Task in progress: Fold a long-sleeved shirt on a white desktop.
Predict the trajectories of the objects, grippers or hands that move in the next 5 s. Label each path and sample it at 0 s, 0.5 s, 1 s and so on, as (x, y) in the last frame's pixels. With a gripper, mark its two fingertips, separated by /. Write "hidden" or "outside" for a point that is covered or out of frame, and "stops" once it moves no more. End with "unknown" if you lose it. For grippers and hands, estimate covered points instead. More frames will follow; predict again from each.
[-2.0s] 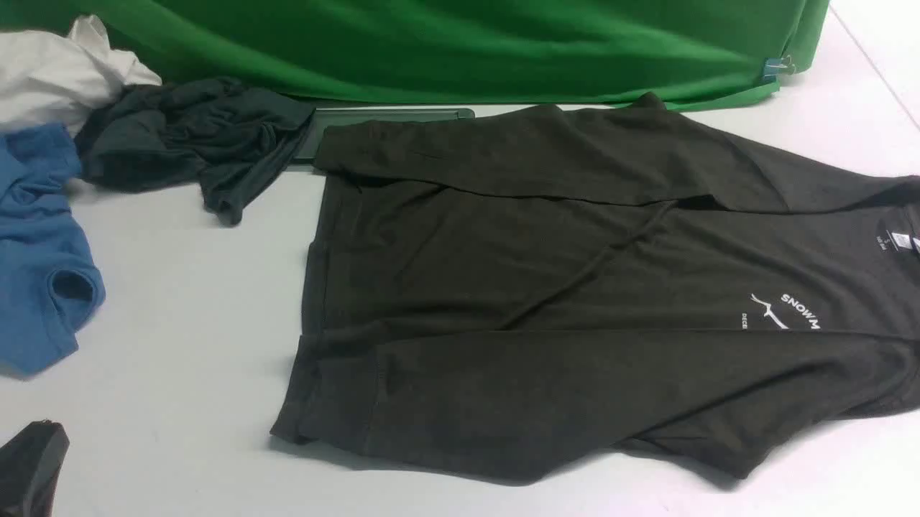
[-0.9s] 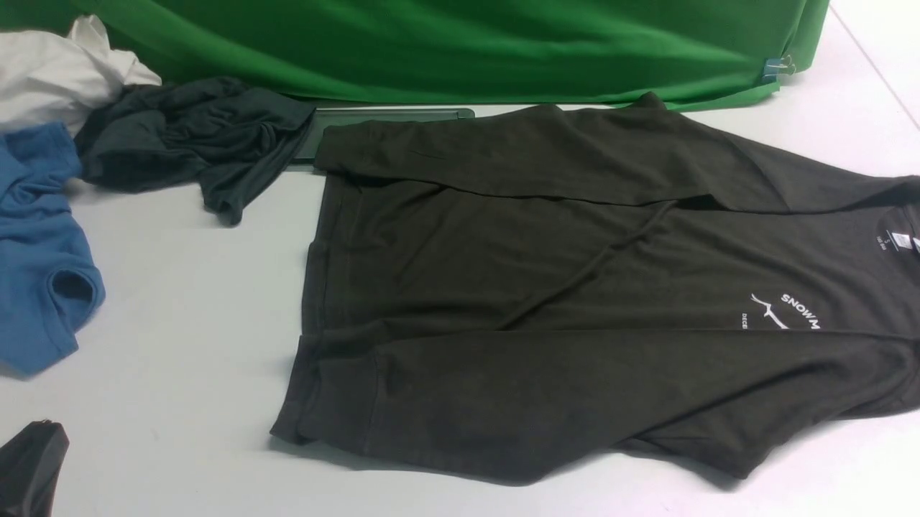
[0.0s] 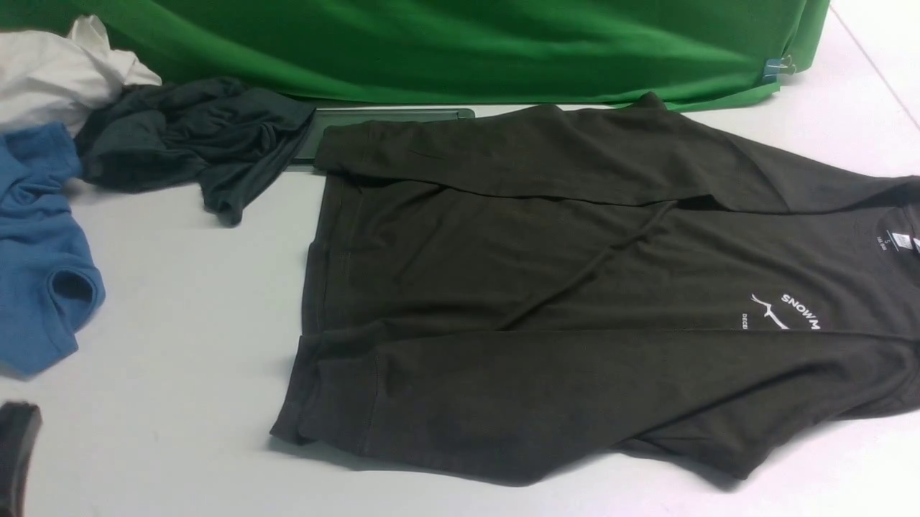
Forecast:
robot's left gripper: (18, 423)/(22, 424) outside outside outside (185, 202)/(188, 202) (363, 347)/(399, 377) (386, 344)/(426, 379) (396, 362)/(416, 380) (401, 356)/(402, 357) (405, 197)/(406, 199) (385, 218)/(405, 236)
robot's right gripper: outside outside outside outside outside (820, 233)/(853, 227) (819, 238)/(852, 232) stops

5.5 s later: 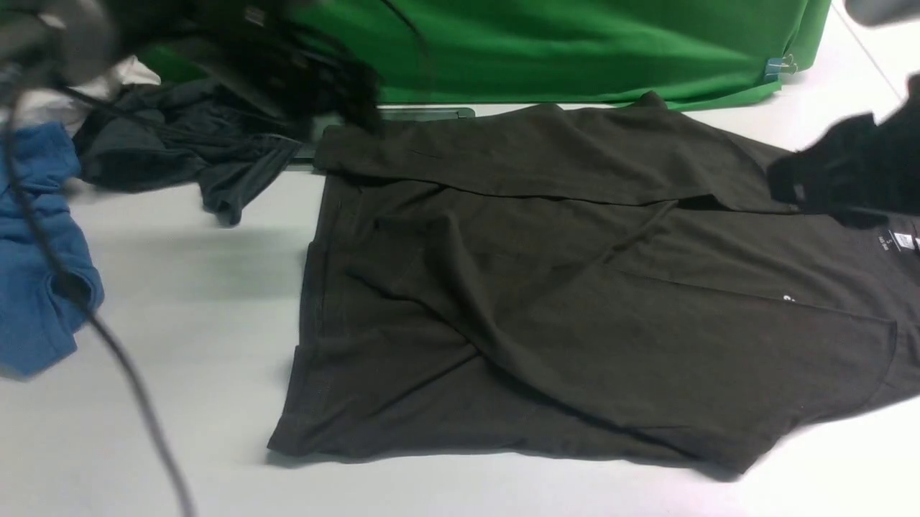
robot's left gripper: (318, 136)/(382, 132) (304, 159)/(346, 135) (317, 164)/(353, 140) (333, 155)/(337, 152) (336, 58)/(341, 56) (366, 166)/(372, 165) (369, 61)/(375, 59) (350, 196)/(360, 195) (239, 265)/(312, 271) (266, 430)/(340, 420) (327, 434)/(331, 434)
robot's right gripper: (780, 180)/(812, 172) (740, 177)/(771, 172) (737, 176)/(768, 171) (737, 176)/(768, 171) (737, 176)/(768, 171) (746, 182)/(776, 177) (747, 183)/(778, 177) (748, 183)/(778, 177) (750, 200)/(782, 193) (744, 203)/(788, 193) (763, 428)/(790, 397)

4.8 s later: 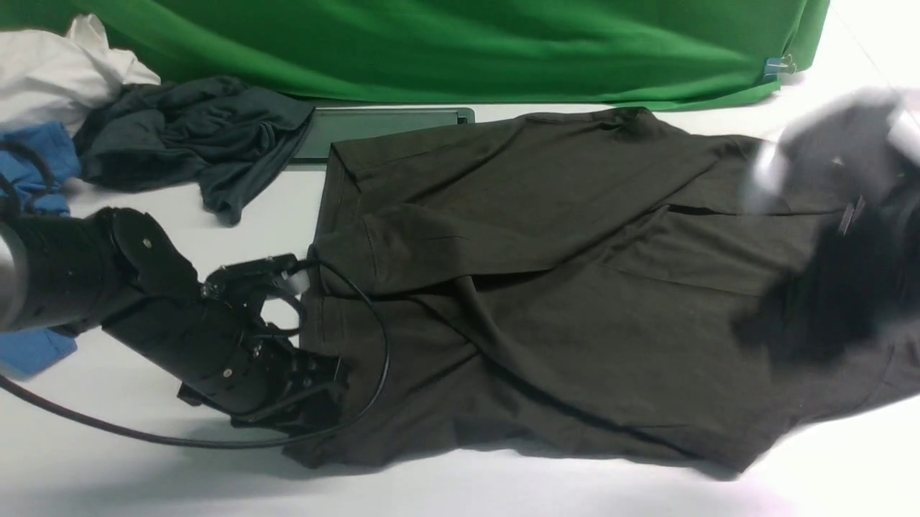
dark long-sleeved shirt: (609, 292) (609, 292) (605, 293) (600, 296) (591, 303) (593, 289) (601, 273) (606, 267) (609, 261) (609, 261) (581, 266)
robot's left gripper: (317, 427)/(335, 426) (306, 411)/(309, 411) (262, 374)/(266, 374) (262, 373)/(265, 372) (229, 374)/(233, 374) (202, 253)/(206, 253) (265, 127)/(275, 127) (234, 187)/(298, 189) (260, 278)/(325, 257) (322, 292)/(368, 267) (290, 295)/(296, 292)
robot's right gripper: (740, 332)/(774, 307) (764, 468)/(805, 415) (730, 486)/(758, 438) (694, 475)/(709, 449) (791, 476)/(794, 471) (789, 291)/(793, 286) (707, 152)/(710, 147) (712, 83)/(768, 46) (778, 100)/(838, 89) (769, 166)/(827, 160) (788, 116)/(851, 110)

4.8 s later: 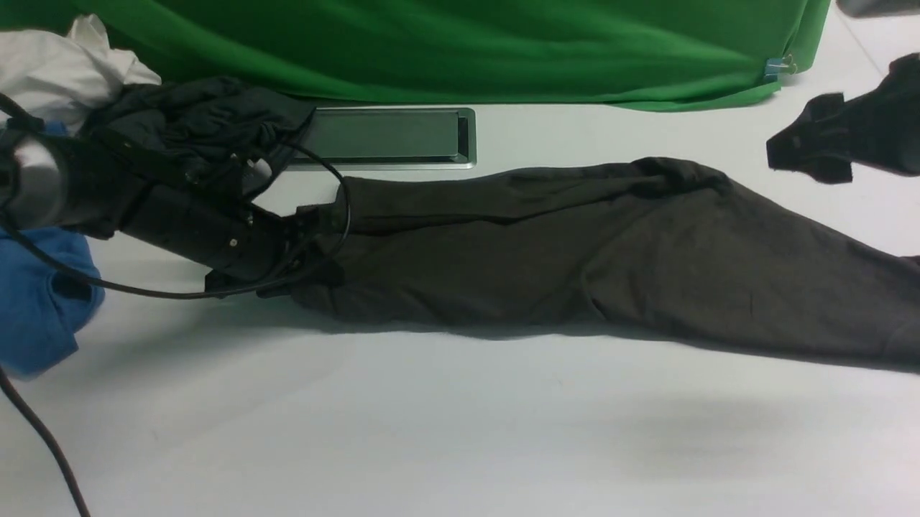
dark long-sleeved shirt: (609, 261) (547, 272) (595, 258) (646, 255) (687, 277) (722, 297) (704, 293) (562, 269) (428, 269) stops
robot's left gripper: (328, 292)/(337, 287) (229, 266)/(235, 263) (290, 89)/(296, 86) (813, 241)/(822, 243) (808, 235)/(882, 269) (536, 197)/(602, 204) (572, 270)/(609, 272) (408, 231)/(411, 231) (269, 271)/(286, 271) (194, 213)/(267, 206) (137, 193)/(215, 181)
robot's right gripper: (775, 154)/(835, 148) (801, 108)/(850, 99) (837, 91)/(839, 91) (911, 52)/(919, 51) (890, 64)/(912, 58) (886, 58)/(919, 49) (837, 83)/(870, 73) (664, 179)/(690, 167) (516, 257)/(535, 238) (385, 261)/(407, 212) (365, 301)/(384, 260)

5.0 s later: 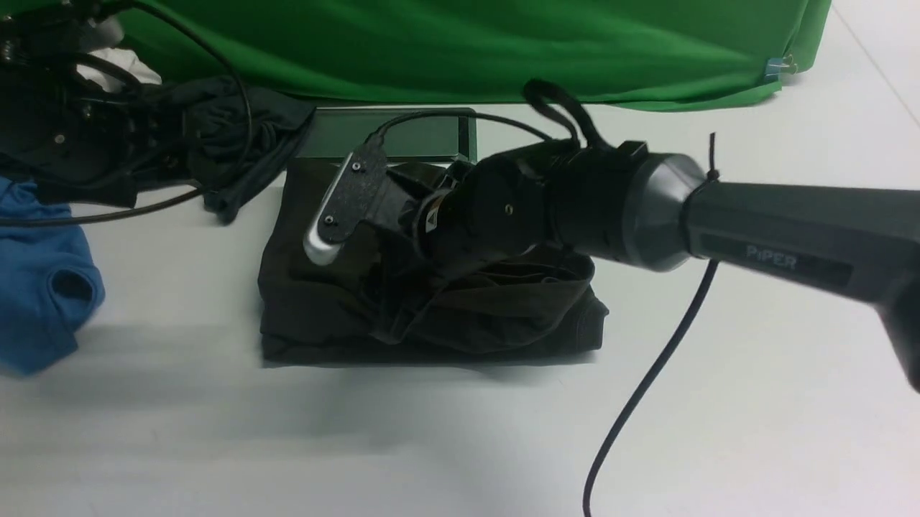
robot's right gripper: (364, 302)/(383, 261) (405, 268)/(406, 266) (494, 172)/(495, 171) (591, 196)/(601, 188) (573, 193)/(608, 181) (565, 245)/(596, 221) (567, 161)/(568, 160) (545, 181)/(597, 194) (550, 220)/(593, 238) (539, 210)/(570, 227) (557, 179)/(559, 180)

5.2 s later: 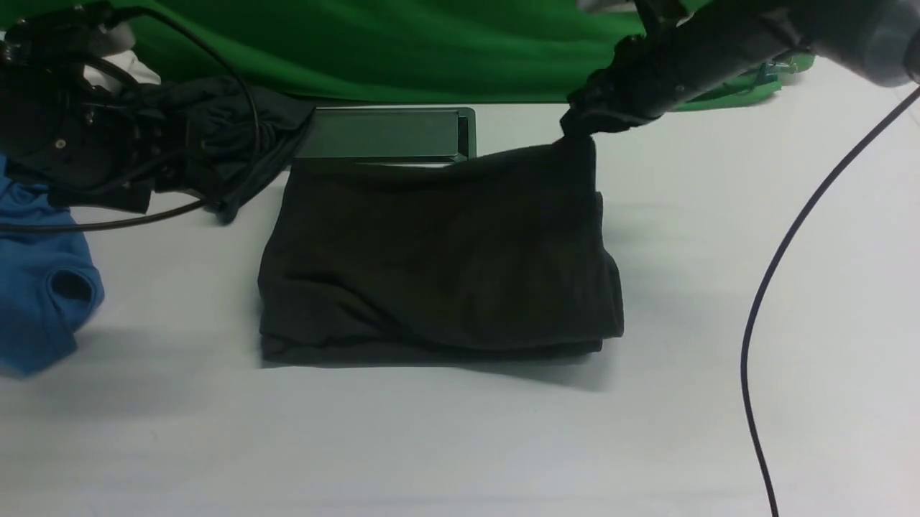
robot's left gripper: (150, 199)/(216, 191) (150, 197)/(216, 190) (245, 188)/(288, 176) (179, 217)/(181, 217) (43, 399)/(46, 401) (17, 404)/(21, 405) (33, 430)/(36, 430) (67, 447)/(72, 447) (79, 446)/(83, 447) stops
robot's right gripper: (568, 132)/(570, 131) (623, 128)/(648, 113) outside outside outside outside outside outside outside outside outside

